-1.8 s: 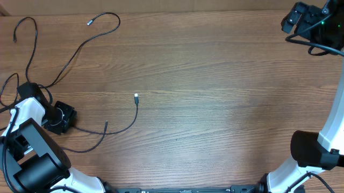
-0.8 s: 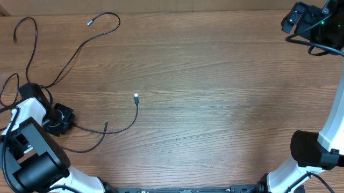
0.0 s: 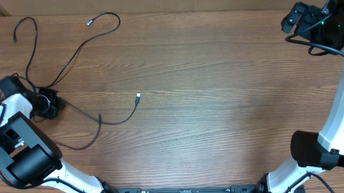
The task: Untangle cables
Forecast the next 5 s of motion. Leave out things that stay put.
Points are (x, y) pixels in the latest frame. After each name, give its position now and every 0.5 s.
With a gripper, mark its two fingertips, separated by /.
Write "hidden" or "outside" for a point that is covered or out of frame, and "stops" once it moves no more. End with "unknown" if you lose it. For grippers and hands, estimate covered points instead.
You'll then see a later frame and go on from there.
black USB cable: (84, 118) (82, 116) (82, 116) (82, 116) (82, 116) (82, 116) (82, 116) (83, 112) stops
robot's left gripper: (63, 99)/(63, 99) (58, 106)/(60, 100) (78, 94)/(83, 79) (93, 101)/(100, 87) (70, 121)/(85, 100) (80, 144)/(92, 120) (89, 146)/(93, 123) (90, 130)/(90, 129) (97, 118)/(97, 118) (94, 121)/(94, 99) (59, 97)/(68, 78)

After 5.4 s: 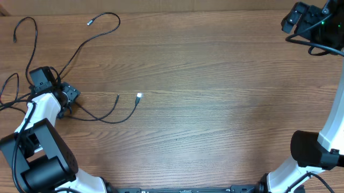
robot's left gripper: (60, 108)/(71, 93) (59, 108)/(71, 97) (60, 104)/(62, 103) (55, 109)/(59, 105) (46, 114)/(58, 100) (31, 136)/(38, 118) (44, 124)/(45, 122) (49, 125)/(50, 123) (43, 127)/(49, 114) (61, 95)/(68, 75) (136, 96)/(157, 95)

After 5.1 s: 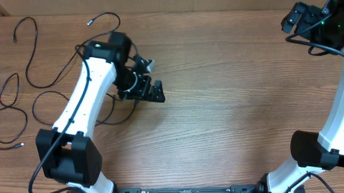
robot's left gripper: (140, 99)/(162, 101) (140, 106)/(171, 116) (131, 119)/(165, 128) (137, 116)/(171, 125) (147, 113)/(179, 122) (144, 118)/(179, 129) (124, 134)/(158, 151) (113, 126)/(148, 144) (119, 130)/(152, 150) stops
robot's right gripper: (285, 25)/(318, 38) (271, 23)/(299, 37) (262, 24)/(287, 34) (284, 104)/(321, 104) (286, 137)/(324, 133) (299, 153)/(341, 157) (301, 152)/(343, 156) (302, 150)/outside (295, 157)/(336, 162) stops

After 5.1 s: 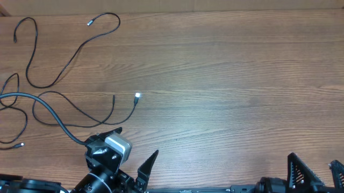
robot's left gripper: (119, 131)/(152, 151) (119, 131)/(152, 151) (119, 131)/(152, 152) (119, 131)/(152, 152) (119, 131)/(152, 152) (119, 131)/(152, 152) (119, 131)/(152, 152) (119, 131)/(152, 152) (119, 131)/(152, 152) (132, 145)/(160, 171) (143, 133)/(171, 149)
robot's right gripper: (295, 157)/(335, 163) (292, 147)/(331, 153) (256, 116)/(288, 110) (244, 115)/(274, 105) (242, 111)/(271, 102) (242, 111)/(270, 105) (245, 110)/(274, 105) stops

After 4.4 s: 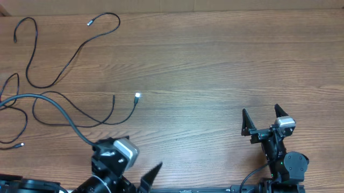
robot's left gripper: (126, 140)/(156, 163) (138, 139)/(168, 155) (155, 112)/(176, 134) (129, 115)/(153, 131) (118, 119)/(144, 133) (107, 119)/(135, 129) (99, 109)/(128, 115) (87, 112)/(116, 110) (84, 116)/(113, 112) stops

